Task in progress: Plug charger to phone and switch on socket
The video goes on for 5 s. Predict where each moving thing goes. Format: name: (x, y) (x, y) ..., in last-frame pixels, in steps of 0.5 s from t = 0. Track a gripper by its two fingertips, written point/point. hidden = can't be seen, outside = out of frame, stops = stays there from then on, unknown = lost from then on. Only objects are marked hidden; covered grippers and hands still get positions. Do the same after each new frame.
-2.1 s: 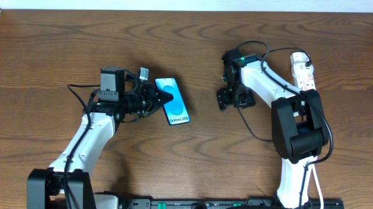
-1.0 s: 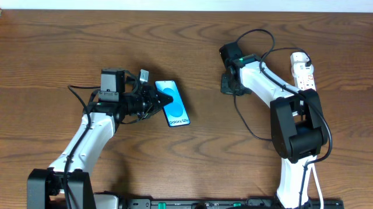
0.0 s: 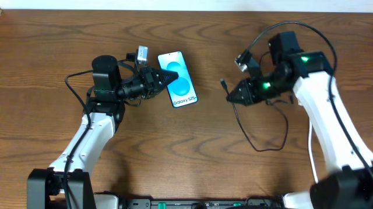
blue-screen Galaxy phone: (178, 79) (184, 78) (192, 79) (193, 80) (195, 84) (192, 81) (187, 77) stops
black charging cable: (264, 103) (261, 109) (256, 112) (255, 112) (254, 112) (252, 112) (251, 113) stops
robot's left gripper: (177, 75)/(177, 74) (187, 73)/(188, 72) (190, 74)/(190, 73) (193, 78)/(193, 77) (195, 82)/(196, 82) (197, 77)/(197, 77) (184, 68)/(184, 68) stops
robot's right gripper: (229, 99)/(229, 99) (229, 127)/(229, 127) (211, 132)/(211, 132) (209, 123)/(209, 123) (213, 126)/(213, 126) (199, 130)/(199, 130) (203, 130)/(203, 130) (201, 128)/(201, 128) (200, 126)/(200, 126) stops

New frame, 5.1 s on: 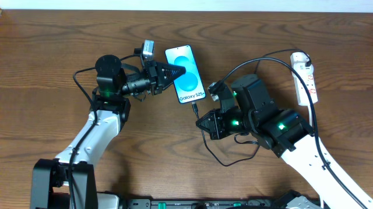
blue-screen Galaxy phone: (185, 74) (185, 74) (185, 74) (185, 74) (183, 72) (181, 70) (177, 65) (181, 67) stops
robot's right gripper: (198, 124)/(198, 124) (197, 123)/(197, 123) (197, 123)/(197, 123) (200, 120)/(200, 120) (198, 112)/(198, 112) (191, 108)/(191, 108) (191, 102)/(191, 102) (193, 106)/(201, 103) (216, 124)/(243, 102) (197, 118)/(214, 108) (200, 104)/(200, 104)

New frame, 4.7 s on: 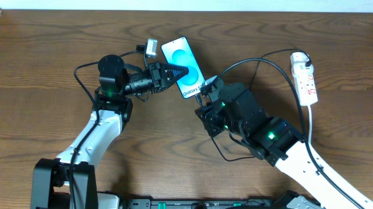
blue-screen Galaxy phone: (184, 67) (182, 67) (189, 70) (207, 60) (218, 67) (219, 78) (216, 86) (215, 87) (215, 89) (220, 92) (219, 91)
black charging cable: (251, 107) (250, 107) (252, 109) (257, 106) (259, 108) (259, 111) stops
robot's left gripper: (187, 69)/(188, 69) (186, 70)/(187, 69) (192, 73)/(193, 73) (209, 62)/(210, 62) (228, 57)/(229, 57) (219, 88)/(219, 88) (217, 89)/(217, 89) (216, 89)/(217, 89) (215, 93)/(217, 92) (218, 95)/(225, 94) (216, 93)/(226, 91)
robot's right gripper: (197, 111)/(205, 106) (199, 102)/(199, 102) (194, 106)/(208, 98) (265, 124)/(304, 112) (277, 127)/(318, 118) (279, 126)/(320, 118) (280, 125)/(321, 117) (270, 117)/(311, 110) (261, 111)/(301, 104) stops

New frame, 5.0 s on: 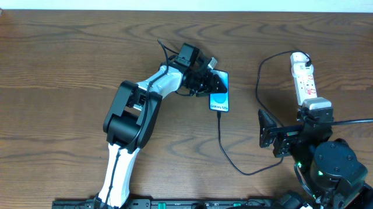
robot's left gripper: (216, 93)/(226, 91) (213, 91)/(224, 89) (206, 90)/(220, 89) (181, 86)/(200, 87) (129, 65)/(155, 67) (89, 68)/(125, 67) (68, 1)/(117, 3) (48, 17)/(98, 21) outside/(45, 91) outside/(27, 196) outside
robot's right gripper: (261, 110)/(300, 105) (261, 111)/(300, 105) (255, 108)/(294, 103) (249, 114)/(287, 106) (241, 111)/(277, 103) (221, 113)/(253, 104) (213, 117)/(243, 108) (209, 116)/(239, 108) (207, 112)/(238, 106) (209, 122)/(239, 118) (206, 127)/(236, 123)

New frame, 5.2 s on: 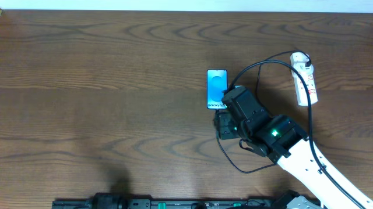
robot's left gripper: outside outside/(47, 183) (43, 149)/(94, 147) (69, 147)/(109, 148) (72, 146)/(111, 148) stops
robot's right gripper: (217, 121)/(233, 119) (270, 103)/(270, 103) (312, 109)/(312, 109) (325, 94)/(325, 94) (331, 78)/(331, 78) (322, 74)/(322, 74) (317, 75)/(317, 75) (315, 76)/(315, 76) (311, 77)/(311, 77) (317, 81)/(317, 81) (372, 42)/(372, 42)

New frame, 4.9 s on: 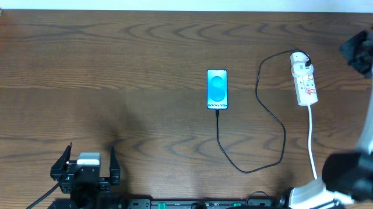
robot's left gripper: (72, 146)/(112, 148) (72, 146)/(112, 148) (67, 141)/(109, 141) (73, 129)/(109, 124) (89, 119)/(118, 114) (90, 122)/(118, 116) (90, 123)/(119, 116) (91, 123)/(119, 116) (90, 123)/(118, 116) (90, 123)/(118, 116) (92, 120)/(123, 118)
robot's right gripper: (359, 54)/(359, 54) outside outside outside outside outside outside outside outside outside outside

